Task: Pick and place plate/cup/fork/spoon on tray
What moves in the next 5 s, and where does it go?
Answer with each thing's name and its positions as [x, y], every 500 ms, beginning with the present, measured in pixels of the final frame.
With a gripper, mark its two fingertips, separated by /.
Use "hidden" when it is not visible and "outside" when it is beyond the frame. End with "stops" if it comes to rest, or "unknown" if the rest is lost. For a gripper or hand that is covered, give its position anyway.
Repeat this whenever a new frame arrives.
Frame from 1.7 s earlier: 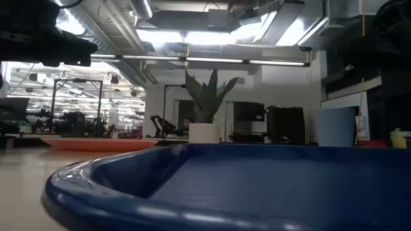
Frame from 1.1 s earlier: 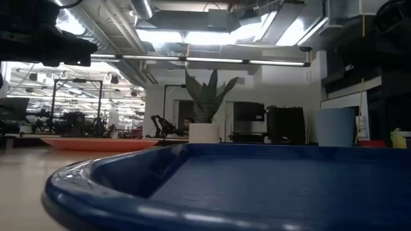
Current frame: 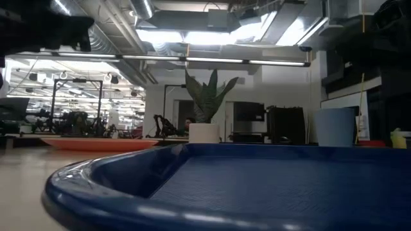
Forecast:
light blue cup: [335, 129] [335, 129] [335, 129] [335, 129] [335, 129] [333, 130] [331, 130] [331, 130] [331, 130] [323, 110] [394, 75]
robot's left gripper: [92, 16]/[92, 16] [93, 13]/[93, 13] [105, 25]/[105, 25] [106, 28]/[106, 28] [106, 35]/[106, 35] [106, 35]/[106, 35] [106, 35]/[106, 35] [106, 36]/[106, 36] [106, 39]/[106, 39] [106, 37]/[106, 37] [106, 41]/[106, 41]
robot's right gripper: [346, 47]/[335, 54] [346, 9]/[336, 17] [315, 5]/[317, 7] [326, 60]/[327, 61] [348, 97]/[341, 98] [338, 117]/[335, 115] [334, 115]/[331, 112] [332, 118]/[330, 116] [336, 135]/[334, 132] [320, 105]/[320, 105] outside

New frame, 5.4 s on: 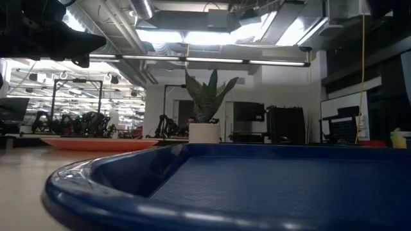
light blue cup: [410, 77] hidden [410, 110] [408, 116] [410, 117] hidden hidden hidden hidden hidden hidden
robot's left gripper: [106, 41]/[106, 41] [105, 44]/[105, 44] [106, 44]/[106, 44] [106, 44]/[106, 44] [106, 44]/[106, 44] [106, 44]/[106, 44] [106, 44]/[106, 44] [106, 44]/[106, 44] [106, 45]/[106, 45] [102, 57]/[102, 57] [112, 35]/[112, 35]
robot's right gripper: outside outside outside outside outside outside outside outside outside [337, 32]/[336, 44] [291, 6]/[282, 12]

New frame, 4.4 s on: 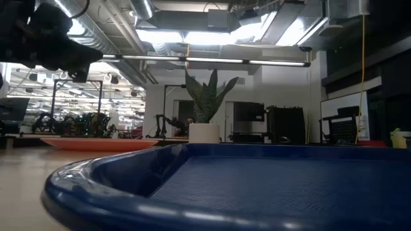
robot's left gripper: [102, 57]/[102, 57] [109, 18]/[109, 18] [104, 83]/[104, 83] [94, 115]/[94, 115] [97, 113]/[96, 114] [93, 114]/[88, 115] [95, 116]/[90, 117] [99, 115]/[94, 115] [105, 112]/[100, 112] stops
robot's right gripper: [369, 38]/[365, 52] [295, 10]/[286, 16] [304, 20]/[295, 27] [321, 41]/[313, 46] [321, 41]/[313, 46] [323, 43]/[316, 48] [344, 55]/[339, 52] [355, 71]/[349, 68] outside/[386, 16] [394, 13]/[362, 26] [376, 54]/[350, 63]

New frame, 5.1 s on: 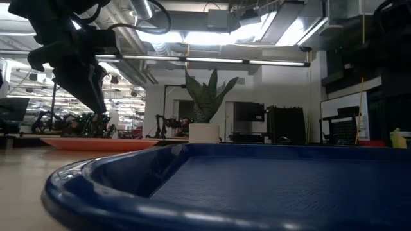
orange plate: [100, 144] [100, 144] [100, 144] [100, 144] [100, 144] [100, 144] [100, 144] [100, 144] [100, 144] [117, 130] [140, 113]
robot's left gripper: [106, 112]/[101, 112] [106, 111]/[102, 111] [106, 111]/[102, 111] [106, 111]/[101, 111] [106, 111]/[101, 111] [110, 109]/[107, 108] [130, 100]/[130, 99] [129, 124]/[128, 127] [125, 137]/[123, 143] [119, 145]/[118, 152] [139, 123]/[139, 123]
robot's right gripper: [371, 58]/[347, 67] [353, 72]/[334, 76] [350, 72]/[333, 76] [351, 31]/[334, 39] [349, 53]/[332, 58] stops

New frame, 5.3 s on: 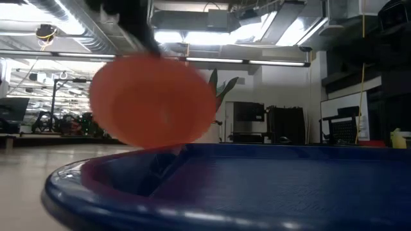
orange plate: [153, 102] [215, 69] [279, 73] [322, 73] [344, 79] [345, 103] [334, 134] [326, 157] [322, 162] [322, 162] [336, 164]
robot's left gripper: [165, 50]/[165, 50] outside outside outside outside outside outside [225, 91]/[224, 91] [205, 137]/[204, 138] [190, 148]/[189, 149] [204, 146]/[202, 146]

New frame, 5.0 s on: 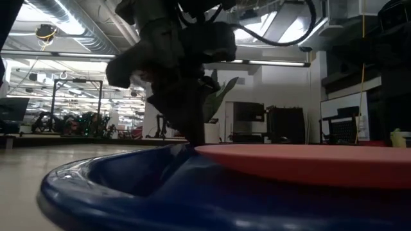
orange plate: [336, 164] [338, 164] [355, 166] [372, 167] [372, 167] [372, 167] [376, 166] [381, 165] stops
robot's left gripper: [204, 146]/[202, 146] [200, 147]/[198, 148] [196, 166]/[194, 167] [240, 149]/[239, 150] [215, 156]/[213, 156] [232, 149]/[230, 149] [250, 156]/[248, 156] [230, 121]/[228, 120] [84, 45]/[80, 42] [29, 41]/[24, 37] outside

